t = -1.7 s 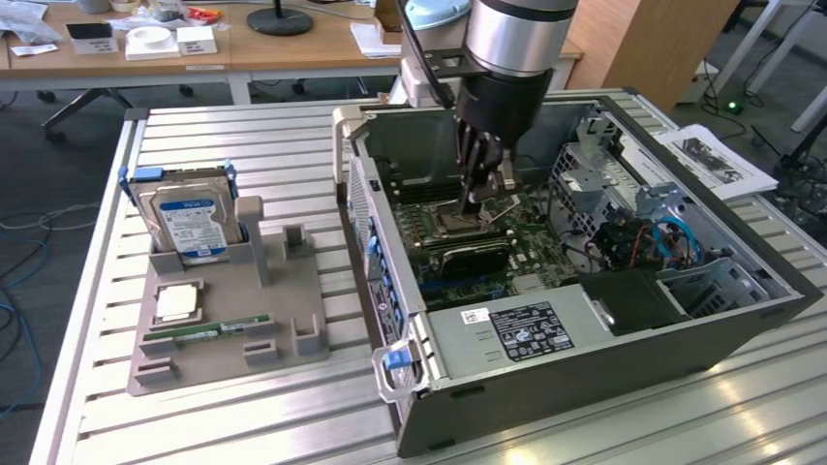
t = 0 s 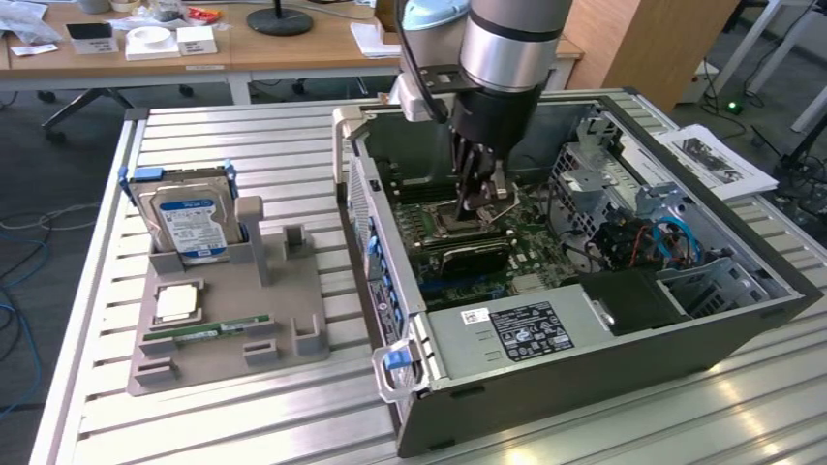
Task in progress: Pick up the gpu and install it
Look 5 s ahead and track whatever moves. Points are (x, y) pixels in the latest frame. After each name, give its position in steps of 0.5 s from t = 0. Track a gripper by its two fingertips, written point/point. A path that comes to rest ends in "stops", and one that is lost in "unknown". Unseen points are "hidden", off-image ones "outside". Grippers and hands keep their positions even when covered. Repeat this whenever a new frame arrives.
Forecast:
gripper: (464, 217)/(464, 218) (462, 223)/(462, 223) (461, 228)/(461, 229) (460, 230)/(460, 231) (460, 230)/(460, 231) (460, 232)/(460, 232) (460, 234)/(460, 234) stops

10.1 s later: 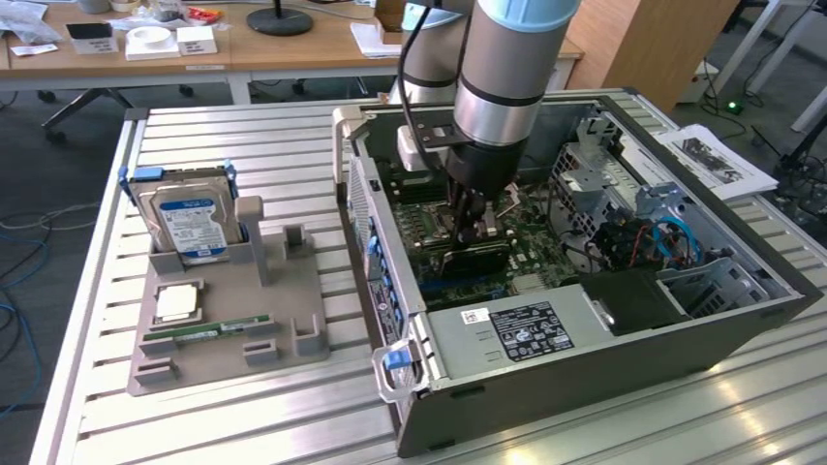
gripper: (459, 248)/(459, 248) (459, 248)/(459, 248) (458, 248)/(458, 248) (457, 249)/(458, 249) (455, 251)/(455, 251) (455, 251)/(455, 251) (455, 250)/(455, 251) (457, 244)/(457, 244) (459, 234)/(459, 234) (462, 223)/(462, 223) (465, 213)/(465, 213)

